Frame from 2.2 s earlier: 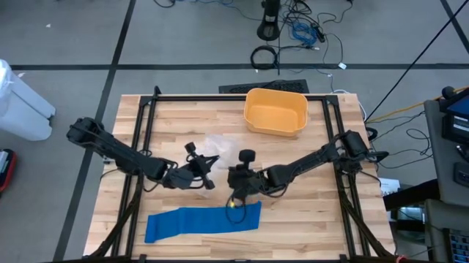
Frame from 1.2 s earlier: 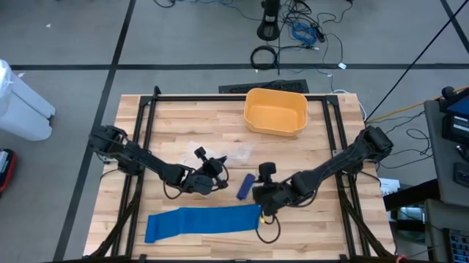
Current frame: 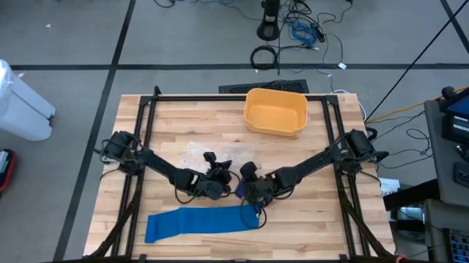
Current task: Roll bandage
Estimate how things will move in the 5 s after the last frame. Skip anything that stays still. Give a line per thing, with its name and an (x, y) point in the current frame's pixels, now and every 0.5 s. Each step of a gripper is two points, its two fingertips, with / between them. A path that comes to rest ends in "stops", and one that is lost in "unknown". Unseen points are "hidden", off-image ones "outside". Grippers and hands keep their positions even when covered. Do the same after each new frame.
rolled purple bandage: (243, 186) (243, 184) (243, 183) (243, 183) (240, 180) (241, 184) (239, 175) (236, 167) (235, 160) (237, 156) (239, 154)
clear plastic zip bag: (237, 159) (236, 156) (236, 155) (232, 151) (230, 151) (229, 150) (228, 149) (227, 149) (221, 145) (220, 144) (217, 142)
robot's left gripper: (231, 161)/(231, 161) (229, 159)/(229, 159) (232, 162)/(232, 162) (228, 157)/(228, 157) (227, 156)/(227, 156) (225, 154)/(225, 154) (222, 154)/(222, 154) (223, 154)/(223, 154) (220, 152)/(220, 152) (224, 154)/(224, 154) (227, 152)/(227, 152)
robot's right gripper: (247, 187)/(244, 181) (249, 185)/(245, 179) (255, 187)/(249, 179) (251, 182)/(245, 172) (248, 180)/(246, 174) (251, 187)/(251, 184) (246, 178)/(247, 176) (242, 173)/(243, 172) (241, 167)/(242, 166) (244, 161)/(246, 159) (245, 161)/(246, 159)

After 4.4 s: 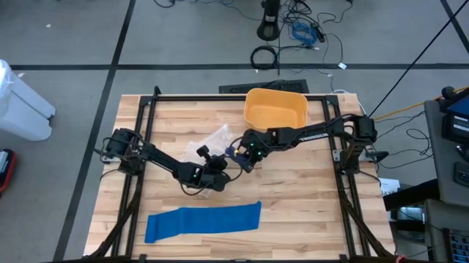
rolled purple bandage: (236, 156) (239, 154) (239, 155) (240, 156) (241, 156) (241, 156) (241, 157) (246, 162) (252, 168) (254, 175) (248, 177)
clear plastic zip bag: (221, 144) (217, 142) (219, 139) (221, 138) (223, 138) (226, 142) (234, 148) (243, 157) (251, 166) (255, 173) (252, 175)
robot's left gripper: (224, 154)/(224, 154) (227, 153)/(227, 153) (227, 149)/(227, 149) (227, 149)/(227, 149) (230, 150)/(230, 150) (232, 155)/(232, 155) (241, 165)/(241, 165) (241, 168)/(241, 168) (248, 175)/(248, 175) (248, 177)/(248, 177) (241, 175)/(241, 175)
robot's right gripper: (242, 162)/(243, 161) (245, 160)/(246, 159) (245, 161)/(246, 160) (246, 161)/(247, 160) (247, 161)/(248, 159) (244, 159)/(245, 157) (243, 163)/(245, 162) (246, 170)/(250, 166) (253, 168)/(255, 161) (271, 160)/(274, 151) (267, 179)/(267, 170)

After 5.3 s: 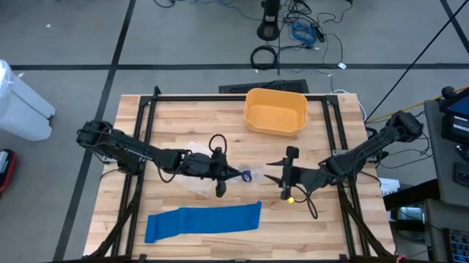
rolled purple bandage: (246, 175) (244, 173) (241, 171) (239, 170) (236, 174) (238, 179) (241, 182) stops
clear plastic zip bag: (251, 174) (246, 172) (242, 170) (239, 170) (237, 174) (239, 179) (241, 184) (240, 189) stops
robot's left gripper: (241, 173)/(241, 173) (241, 173)/(241, 173) (238, 169)/(238, 169) (230, 168)/(231, 168) (229, 171)/(229, 172) (230, 178)/(230, 180) (229, 172)/(230, 181) (218, 174)/(218, 183) (215, 172)/(216, 181) stops
robot's right gripper: (265, 174)/(266, 165) (256, 174)/(256, 167) (253, 162)/(253, 162) (249, 163)/(249, 163) (250, 172)/(250, 172) (253, 173)/(253, 173) (255, 179)/(255, 179) (255, 195)/(254, 191) (254, 207)/(250, 198) (242, 205)/(240, 200) (239, 200)/(239, 200)

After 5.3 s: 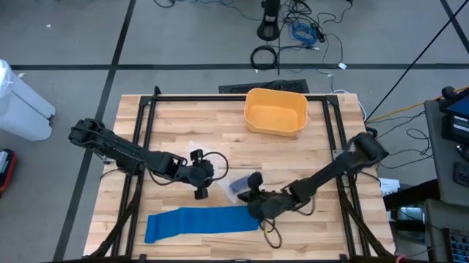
rolled purple bandage: (241, 183) (249, 193) (249, 183) (249, 179) (245, 179) (240, 180) hidden hidden hidden hidden hidden
clear plastic zip bag: (240, 187) (246, 193) (246, 181) (246, 178) (243, 178) (238, 179) (234, 179) (234, 178) stops
robot's left gripper: (213, 170)/(214, 179) (218, 171)/(218, 180) (230, 172)/(231, 182) (231, 178)/(231, 179) (226, 180)/(226, 180) (221, 176)/(221, 176) (223, 178)/(223, 178) (225, 178)/(225, 178) (225, 179)/(225, 179) (223, 179)/(223, 179) (227, 175)/(227, 176)
robot's right gripper: (238, 196)/(238, 195) (253, 184)/(253, 184) (255, 179)/(255, 179) (257, 172)/(257, 172) (262, 176)/(262, 176) (242, 184)/(242, 173) (223, 186)/(222, 175) (224, 178)/(224, 172) (225, 178)/(225, 177) (229, 177)/(229, 176) (229, 176)/(229, 176)

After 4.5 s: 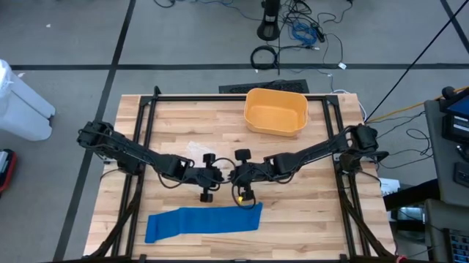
robot's right gripper: (229, 177)/(228, 177) (229, 176)/(229, 176) (230, 174)/(230, 173) (230, 176)/(230, 176) (232, 177)/(232, 175) (232, 180)/(232, 176) (228, 183)/(227, 177) (228, 185)/(227, 179) (228, 181)/(228, 180) (234, 178)/(234, 178) (246, 179)/(246, 179)

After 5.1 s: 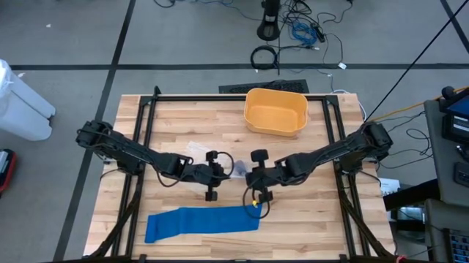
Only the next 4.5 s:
rolled purple bandage: (240, 169) (240, 174) (240, 180) (239, 182) (239, 183) (248, 168) (259, 150) (265, 125) (271, 101) (273, 95)
clear plastic zip bag: (239, 170) (239, 175) (238, 180) (238, 182) (237, 182) (246, 168) (257, 150) (264, 124) (270, 99) (272, 92)
robot's left gripper: (229, 177)/(229, 177) (227, 178)/(227, 178) (225, 178)/(225, 178) (226, 178)/(226, 178) (226, 179)/(226, 179) (226, 181)/(226, 183) (220, 168)/(222, 177) (216, 168)/(218, 178) (214, 171)/(215, 181) (212, 172)/(213, 182)
robot's right gripper: (249, 177)/(249, 177) (259, 176)/(259, 176) (264, 178)/(264, 177) (247, 183)/(247, 177) (244, 180)/(243, 174) (250, 176)/(250, 175) (263, 143)/(263, 143) (282, 105)/(282, 105) (280, 89)/(280, 89) (280, 86)/(280, 86)

